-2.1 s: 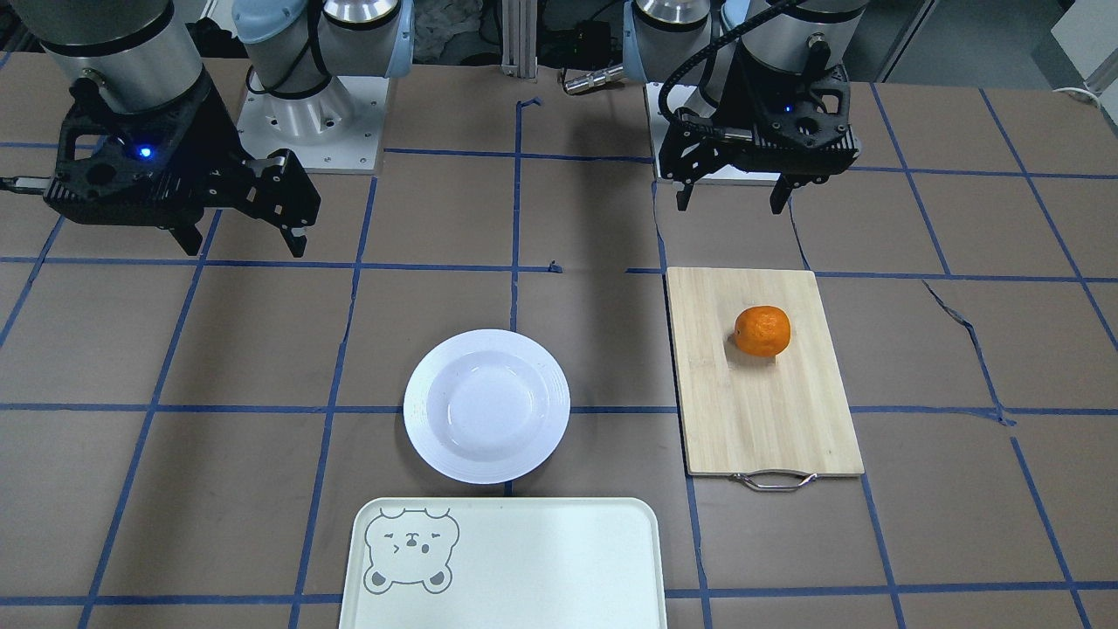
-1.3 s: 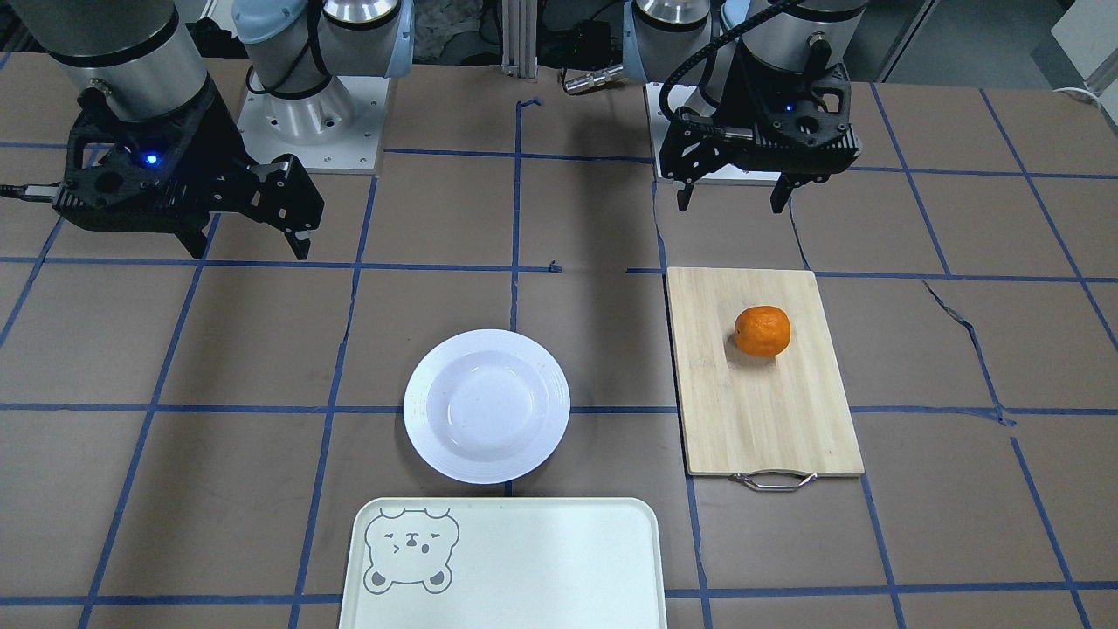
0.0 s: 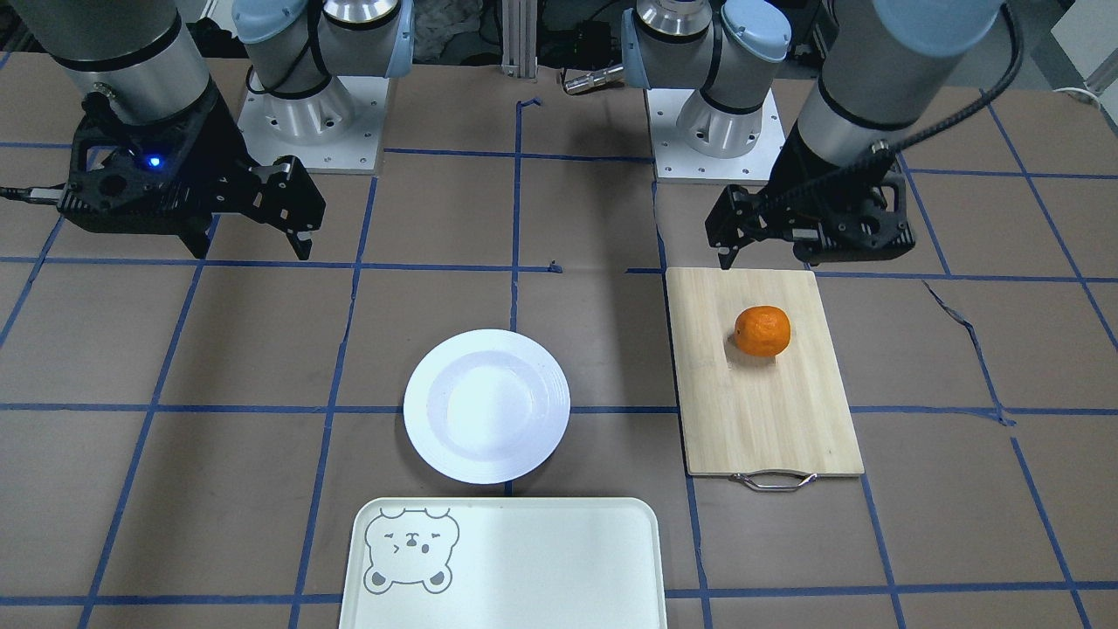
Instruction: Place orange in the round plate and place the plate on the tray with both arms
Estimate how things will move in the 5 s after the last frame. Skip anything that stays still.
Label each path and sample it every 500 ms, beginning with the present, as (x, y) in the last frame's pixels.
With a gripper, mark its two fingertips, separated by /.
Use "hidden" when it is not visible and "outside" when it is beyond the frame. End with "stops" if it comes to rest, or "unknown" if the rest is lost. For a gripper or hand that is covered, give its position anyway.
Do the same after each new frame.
orange: (762, 330) (762, 330) (761, 331) (761, 332) (760, 333) (689, 347) (598, 364) (508, 381) (491, 393) stops
robot's left gripper: (806, 258)/(727, 261) (810, 309)/(740, 313) (806, 322)/(743, 324) (797, 329)/(738, 329) (786, 333)/(741, 331) (787, 357)/(738, 358) (666, 362)/(617, 366) (541, 373)/(492, 378) (524, 394)/(468, 398) (602, 350)/(529, 354) (688, 214)/(608, 217)

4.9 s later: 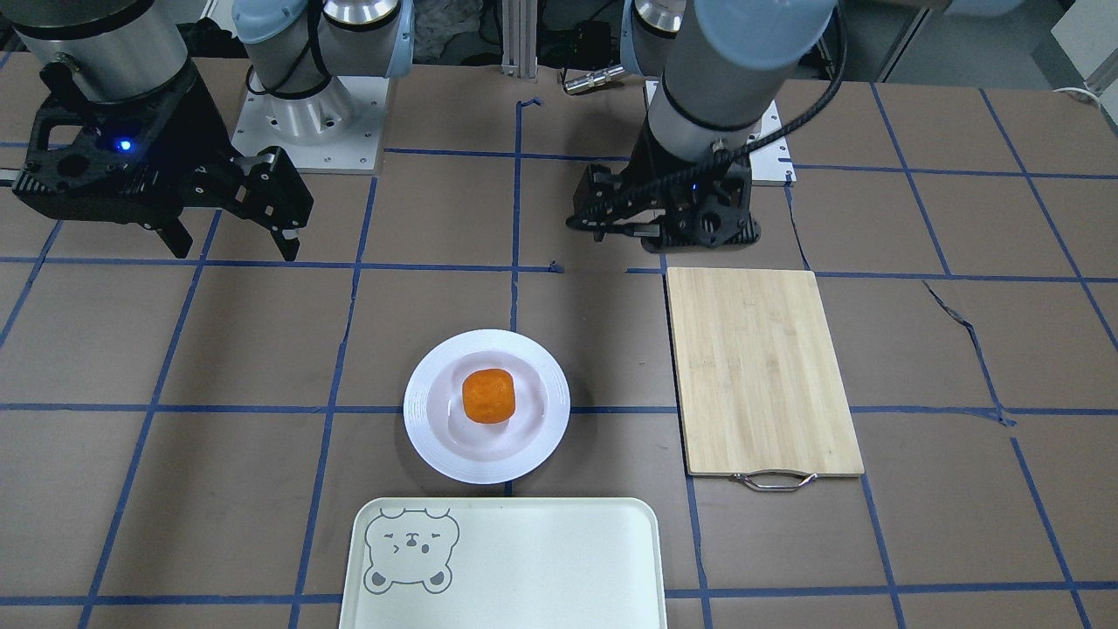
robot's left gripper: (681, 236)/(601, 239) (718, 230)/(634, 228) (767, 233)/(684, 234) (780, 228)/(698, 229) stops
robot's right gripper: (292, 255)/(194, 252) (367, 320)/(285, 328) (421, 371)/(369, 387) (429, 394)/(397, 417) (429, 384)/(401, 411) (422, 382)/(400, 406) (432, 376)/(414, 396) (448, 370)/(431, 387) (452, 373)/(441, 384) (449, 378)/(448, 379) (443, 380)/(442, 380)

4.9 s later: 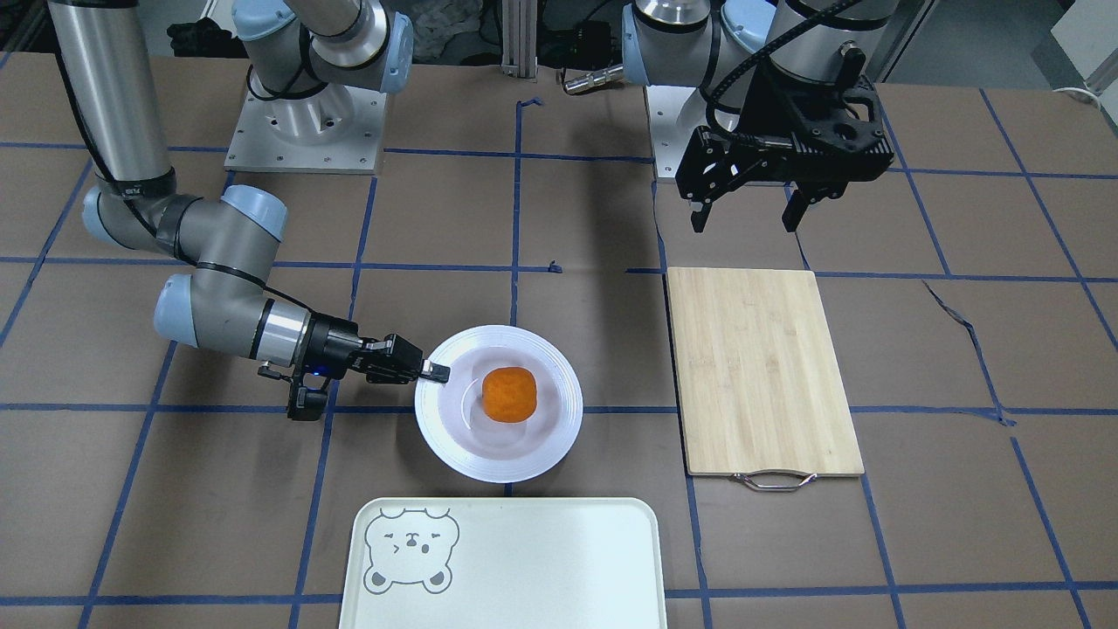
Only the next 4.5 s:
orange: (508, 393) (486, 494) (465, 590) (471, 585) (480, 583) (495, 586) (498, 590) (497, 594) stops
white round plate: (498, 404) (475, 481) (453, 556) (458, 569) (464, 576) stops
robot's right gripper: (445, 377)/(444, 378) (416, 441)/(415, 442) (393, 535)/(392, 535) (398, 549)/(398, 549) (410, 550)/(410, 550) (419, 548)/(417, 548) (406, 559)/(393, 563) (347, 571)/(310, 572) (308, 453)/(241, 450) (336, 320)/(248, 319)

